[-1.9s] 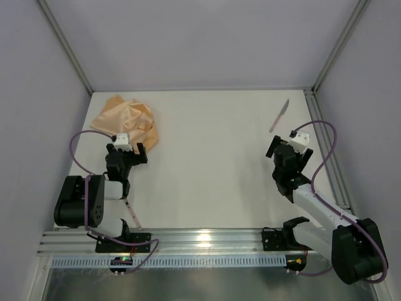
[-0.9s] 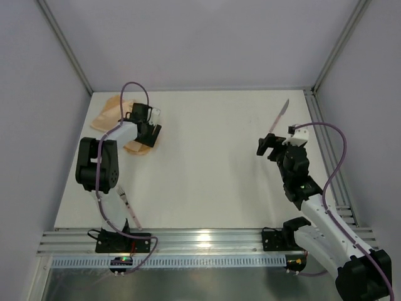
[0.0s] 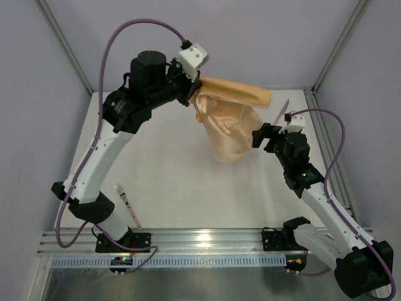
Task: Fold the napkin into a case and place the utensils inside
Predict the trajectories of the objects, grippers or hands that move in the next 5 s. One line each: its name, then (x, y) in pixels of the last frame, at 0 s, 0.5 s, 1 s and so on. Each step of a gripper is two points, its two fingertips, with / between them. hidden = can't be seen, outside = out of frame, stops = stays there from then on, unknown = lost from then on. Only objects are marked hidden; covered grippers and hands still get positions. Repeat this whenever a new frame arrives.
peach cloth napkin: (231, 114) (193, 153) (189, 159) (187, 160) (183, 159) (186, 140) (188, 73) (184, 137) (184, 158) (183, 152) (183, 101)
robot's left gripper: (202, 84)/(202, 84) (180, 139)/(180, 139) (175, 162)/(176, 162) (172, 164)/(173, 164) (160, 165)/(160, 165) (117, 121)/(117, 121) (104, 54)/(104, 54) (133, 164)/(133, 164) (130, 191)/(130, 191) (129, 170)/(129, 170) (116, 66)/(116, 66)
robot's right gripper: (254, 132)/(275, 134) (254, 139)/(272, 140) (211, 158)/(222, 157) (196, 163)/(205, 162) (203, 159)/(203, 159) (223, 107)/(223, 107) (247, 24)/(247, 24) (236, 166)/(236, 166) (236, 190)/(236, 190) (235, 173)/(235, 173) (240, 36)/(240, 36)

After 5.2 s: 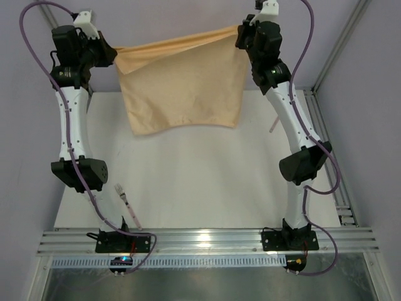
peach cloth napkin: (184, 82) (186, 76) (189, 114) (189, 143) (190, 154) stops
robot's left gripper: (116, 52)/(116, 52) (130, 53)/(130, 53) (139, 136)/(139, 136) (136, 176)/(137, 176) (135, 167)/(141, 174) (138, 201)/(139, 214) (138, 198)/(139, 207) (139, 197)/(139, 197) (139, 188)/(139, 188) (134, 189)/(134, 189) (132, 191)/(132, 191)
robot's right gripper: (240, 26)/(240, 26) (247, 29)/(247, 29) (238, 134)/(238, 134) (241, 177)/(241, 177) (238, 183)/(238, 183) (238, 182)/(238, 182) (239, 183)/(239, 183) (238, 183)/(242, 182) (231, 175)/(248, 165) (243, 206)/(246, 187) (244, 203)/(245, 188)

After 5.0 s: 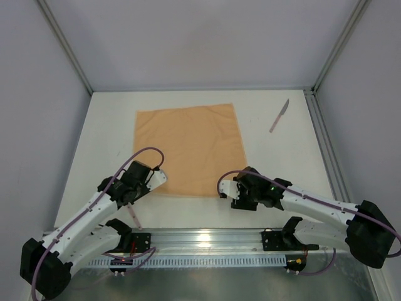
peach cloth napkin: (190, 152) (190, 152) (186, 155) (184, 158) (184, 159) (183, 159) (183, 159) (184, 160) (189, 163) (190, 160) (189, 154)
robot's left gripper: (132, 191)/(132, 191) (131, 193)/(131, 193) (127, 192)/(127, 192) (125, 194)/(125, 194) (124, 193)/(124, 193) (125, 194)/(125, 194) (125, 194)/(125, 194) (127, 191)/(127, 191) (130, 188)/(130, 188) (130, 158)/(130, 158) (132, 138)/(132, 138)
robot's right gripper: (244, 203)/(245, 187) (243, 192)/(243, 191) (249, 195)/(249, 195) (236, 187)/(243, 177) (243, 194)/(252, 194) (238, 197)/(244, 197) (241, 196)/(241, 196) (243, 189)/(243, 189) (251, 189)/(251, 189) (248, 157)/(248, 157) (239, 139)/(239, 139)

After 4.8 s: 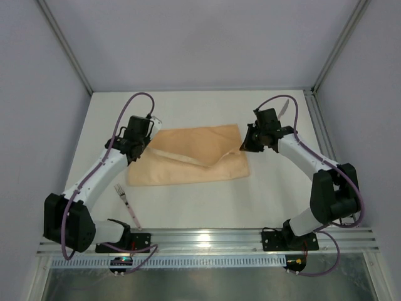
robot's left gripper: (131, 146)/(131, 146) (134, 138)/(134, 138) (135, 138)/(135, 138) (135, 136)/(135, 136) (132, 133)/(138, 136) (127, 138)/(134, 141) (128, 166)/(133, 168) (131, 175)/(132, 175) (130, 175)/(131, 175) (124, 138)/(127, 139) (136, 136)/(139, 137)
robot's right gripper: (242, 149)/(242, 149) (239, 141)/(239, 141) (240, 140)/(240, 140) (239, 137)/(239, 137) (234, 130)/(239, 133) (240, 128)/(249, 132) (243, 158)/(250, 160) (246, 167)/(248, 168) (247, 174)/(250, 175) (243, 129)/(245, 129) (238, 132)/(241, 133)

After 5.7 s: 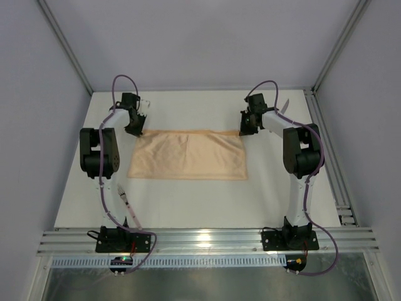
robot's left gripper: (139, 136)/(140, 136) (140, 136)/(140, 136) (139, 136)/(140, 137) (139, 135)/(140, 135) (139, 134)/(139, 134) (138, 132)/(138, 132) (136, 131)/(136, 131) (134, 130)/(138, 131) (134, 147)/(135, 148) (131, 174)/(132, 174) (133, 174)/(133, 174)
robot's right gripper: (240, 135)/(240, 135) (240, 134)/(240, 134) (239, 134)/(243, 134) (240, 137)/(240, 137) (240, 135)/(240, 135) (240, 131)/(240, 131) (239, 130)/(239, 130) (237, 129)/(244, 130) (229, 144)/(229, 144) (232, 172)/(232, 172) (248, 170)/(248, 170)

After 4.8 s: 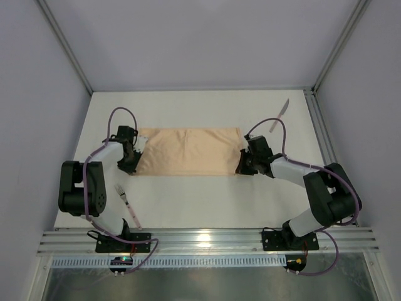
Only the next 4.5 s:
peach cloth napkin: (189, 152) (189, 152) (190, 152) (190, 152) (189, 153) (188, 155) (183, 156) (176, 157) stops
robot's left gripper: (131, 174)/(132, 174) (135, 174)/(136, 174) (136, 174)/(137, 174) (136, 174)/(137, 175) (138, 173)/(139, 174) (143, 176)/(144, 176) stops
robot's right gripper: (237, 171)/(237, 171) (251, 166)/(257, 167) (242, 170)/(249, 173) (243, 170)/(245, 171) (257, 171)/(257, 171) (237, 156)/(237, 156) (177, 160)/(177, 160) (155, 170)/(155, 170) (152, 175)/(152, 175) (150, 175)/(150, 175)

